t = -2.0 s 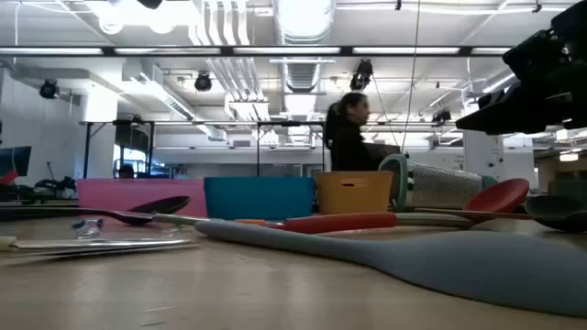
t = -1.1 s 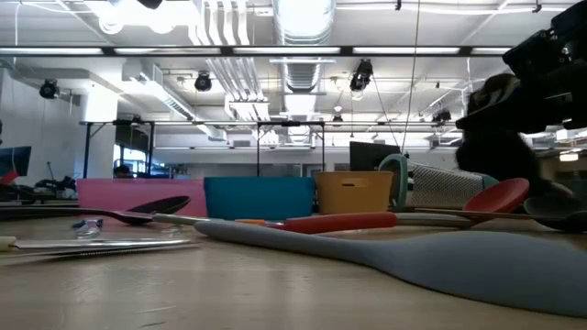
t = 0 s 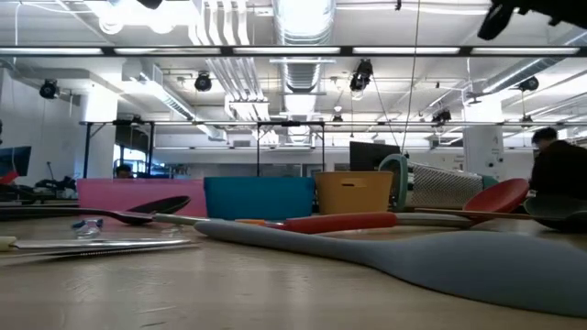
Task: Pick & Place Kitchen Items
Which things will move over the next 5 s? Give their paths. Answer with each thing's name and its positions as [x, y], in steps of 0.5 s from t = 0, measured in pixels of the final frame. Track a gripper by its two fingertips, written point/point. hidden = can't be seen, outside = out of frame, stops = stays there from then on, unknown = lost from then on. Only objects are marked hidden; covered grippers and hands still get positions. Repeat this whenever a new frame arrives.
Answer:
thin wooden utensil: [509, 215] [509, 215] [509, 215] [509, 215] [509, 215] [509, 215] [509, 215] [509, 215] [510, 215] [511, 215] [504, 178]
robot's right gripper: outside [416, 31]/[416, 32] [503, 98]/[503, 98] [487, 125]/[487, 125] [515, 158]/[515, 158] [524, 178]/[521, 177] [538, 211]/[535, 205] [522, 215]/[521, 210] [519, 233]/[520, 229] [517, 230]/[518, 228] [495, 193]/[496, 193]

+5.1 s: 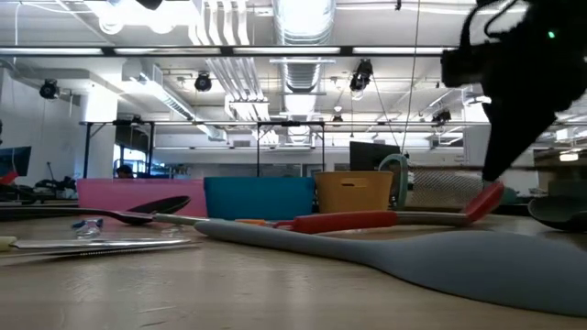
thin wooden utensil: [503, 169] [454, 122] [418, 145] [383, 168] [358, 186] [353, 188] hidden hidden hidden hidden hidden
robot's right gripper: [486, 179]/[487, 179] [397, 127]/[399, 127] [332, 110]/[334, 110] [330, 142]/[332, 142] [334, 178]/[336, 178] [333, 198]/[335, 198] [329, 199]/[336, 199] [324, 167]/[334, 168] [322, 110]/[330, 115] [353, 55]/[354, 59] [403, 16]/[402, 17]

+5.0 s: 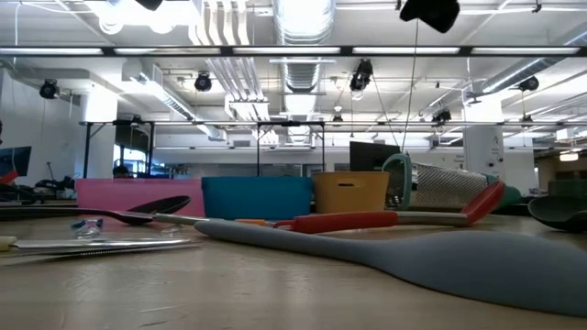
robot's left gripper: outside outside outside [159, 63]/[160, 58] [161, 100]/[154, 96] [206, 116]/[199, 113] [301, 85]/[299, 75] [294, 71]/[291, 62] [272, 72]/[269, 64] [263, 70]/[259, 63] [261, 75]/[258, 69]
robot's right gripper: [403, 16]/[402, 17] [444, 29]/[444, 30] [478, 20]/[477, 21] [481, 33]/[480, 34] [470, 48]/[470, 48] [470, 48]/[470, 48] [470, 47]/[469, 47] [456, 47]/[455, 48] [435, 119]/[435, 119] [422, 169]/[413, 170] [421, 232]/[409, 227]

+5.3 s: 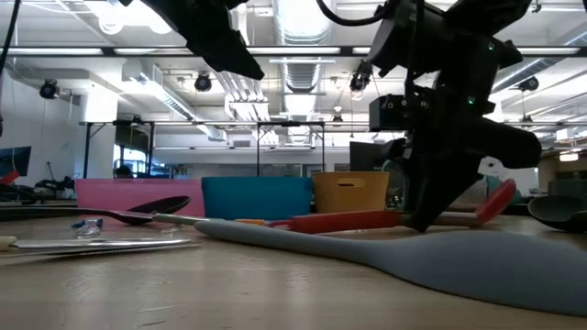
red serving spoon: [398, 216] [398, 142] [384, 110] [370, 108] [368, 104] [362, 101] [290, 89] [203, 99] [157, 116] [143, 131] [144, 145]
black ladle: [561, 213] [576, 211] [581, 211] stops
robot's left gripper: [261, 76]/[257, 70] [264, 72]/[261, 66] [273, 48]/[270, 43] [282, 90]/[279, 89] [287, 100]/[286, 100] [284, 96]/[283, 96] [230, 80]/[230, 81] [138, 81]/[137, 82] [97, 87]/[95, 88] [95, 110]/[92, 111] [107, 129]/[104, 131]
robot's right gripper: [417, 235]/[412, 233] [401, 145]/[399, 145] [376, 108]/[375, 108] [354, 110]/[353, 110] [351, 103]/[351, 103] [359, 99]/[358, 101] [400, 81]/[400, 86] [417, 83]/[417, 87] [419, 92]/[419, 94] [414, 87]/[414, 90] [413, 88]/[414, 90]

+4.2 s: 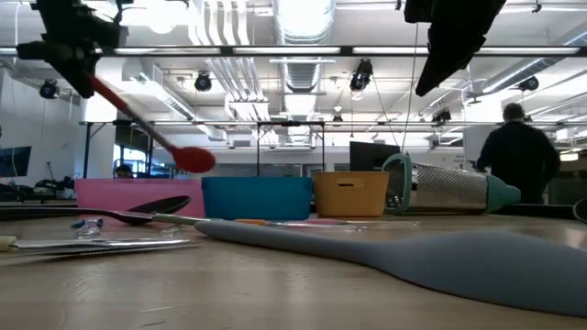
red serving spoon: [143, 123] [143, 137] [144, 151] [144, 165] [137, 165] [129, 171] [121, 179] stops
robot's left gripper: [89, 96]/[86, 97] [102, 120]/[99, 122] [110, 135]/[107, 137] [113, 137]/[101, 145] [106, 134]/[91, 144] [108, 141]/[97, 148] [101, 151]/[94, 156] [143, 125]/[144, 119] [172, 81]/[169, 67] [165, 58]/[156, 45] [174, 75]/[167, 68]
robot's right gripper: [417, 93]/[418, 94] [414, 87]/[414, 90] [414, 89]/[414, 91] [421, 102]/[421, 103] [418, 100]/[418, 102] [415, 98]/[415, 100] [414, 98]/[415, 101] [414, 98]/[415, 101] [414, 98]/[415, 100] [415, 98]/[415, 100] [400, 80]/[400, 86]

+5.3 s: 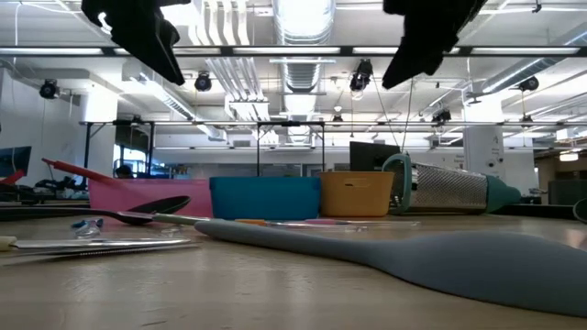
pink spatula with clear handle: [354, 223] [354, 223] [354, 223] [354, 223] [354, 223] [358, 223] [359, 223] [359, 223] [353, 220] [347, 217] [338, 146]
robot's right gripper: [385, 82]/[384, 87] [356, 139]/[352, 139] [333, 180]/[323, 176] [335, 227]/[325, 222] [336, 232]/[334, 231] [337, 209]/[337, 209] [318, 156]/[317, 156] [306, 164]/[295, 166] [318, 231]/[307, 226] [314, 231]/[313, 231] [302, 129]/[302, 129]

